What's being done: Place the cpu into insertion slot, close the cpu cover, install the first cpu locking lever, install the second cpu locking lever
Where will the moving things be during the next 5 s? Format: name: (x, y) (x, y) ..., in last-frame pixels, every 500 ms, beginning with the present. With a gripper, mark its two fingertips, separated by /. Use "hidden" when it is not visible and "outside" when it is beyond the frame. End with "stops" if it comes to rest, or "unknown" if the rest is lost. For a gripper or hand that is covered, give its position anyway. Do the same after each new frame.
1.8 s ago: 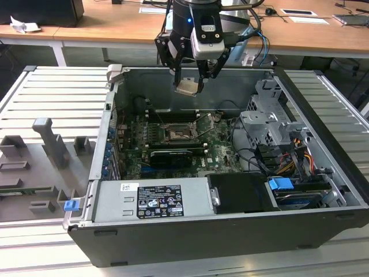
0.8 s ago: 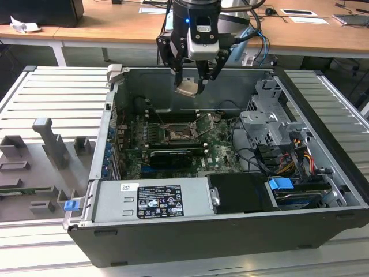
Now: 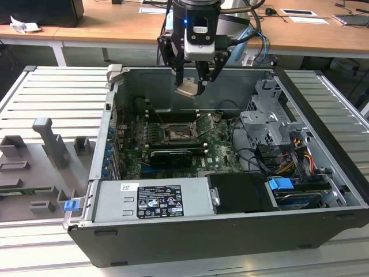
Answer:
gripper: (199, 96)/(181, 89) (199, 97)/(181, 90) (199, 98)/(181, 91) (198, 98)/(181, 91) (198, 98)/(181, 91) (199, 99)/(181, 91) (199, 99)/(181, 92) (199, 100)/(182, 92) (199, 100)/(183, 92) stops

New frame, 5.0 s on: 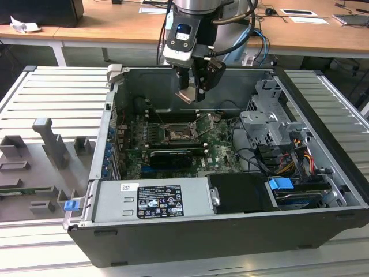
silver square CPU: (188, 95) (188, 97) (188, 97) (188, 98) (187, 99) (187, 99) (187, 100) stops

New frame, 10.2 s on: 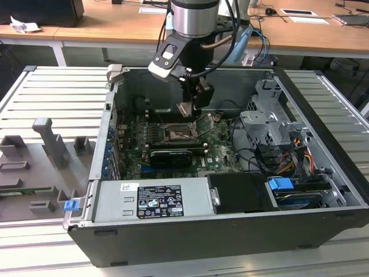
silver square CPU: (187, 109) (187, 109) (187, 110) (187, 111) (187, 112) (187, 113) (186, 115) (186, 117) (186, 119) (186, 121) (185, 123)
gripper: (195, 118)/(188, 106) (195, 119)/(188, 107) (195, 120)/(188, 107) (195, 120)/(188, 108) (195, 121)/(188, 109) (194, 122)/(188, 109) (194, 124)/(189, 111) (193, 126)/(189, 113) (192, 128)/(189, 115) (192, 130)/(189, 118) (191, 133)/(189, 120)

